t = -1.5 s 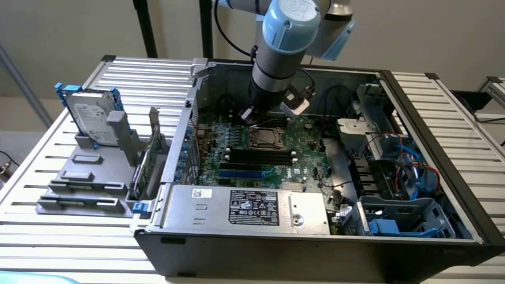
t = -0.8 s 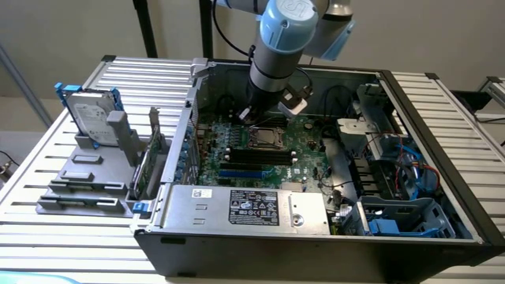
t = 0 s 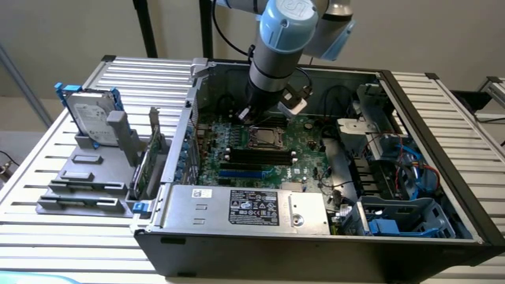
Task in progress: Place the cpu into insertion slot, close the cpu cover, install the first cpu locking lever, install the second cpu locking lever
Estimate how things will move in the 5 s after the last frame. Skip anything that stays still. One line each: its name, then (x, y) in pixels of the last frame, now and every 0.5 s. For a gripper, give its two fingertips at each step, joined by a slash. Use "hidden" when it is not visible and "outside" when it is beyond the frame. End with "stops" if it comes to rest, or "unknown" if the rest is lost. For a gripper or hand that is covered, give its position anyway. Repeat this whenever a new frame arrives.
gripper: (253, 123)/(253, 123) (253, 123)/(253, 123) (253, 123)/(254, 123) (255, 123)/(255, 123) (256, 124)/(257, 124) (258, 124)/(258, 124) (260, 125)/(260, 125) (261, 125)/(261, 125) (263, 126)/(263, 126) stops

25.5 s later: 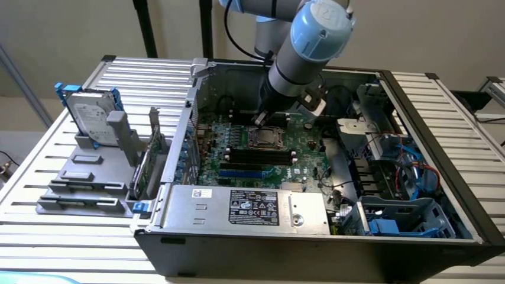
gripper: (261, 124)/(261, 124) (261, 124)/(261, 124) (261, 124)/(261, 124) (261, 124)/(261, 124) (261, 124)/(261, 124) (261, 124)/(261, 123) (262, 124)/(262, 124) (262, 126)/(262, 126) (263, 129)/(263, 129) (263, 134)/(263, 134) (259, 138)/(259, 138)

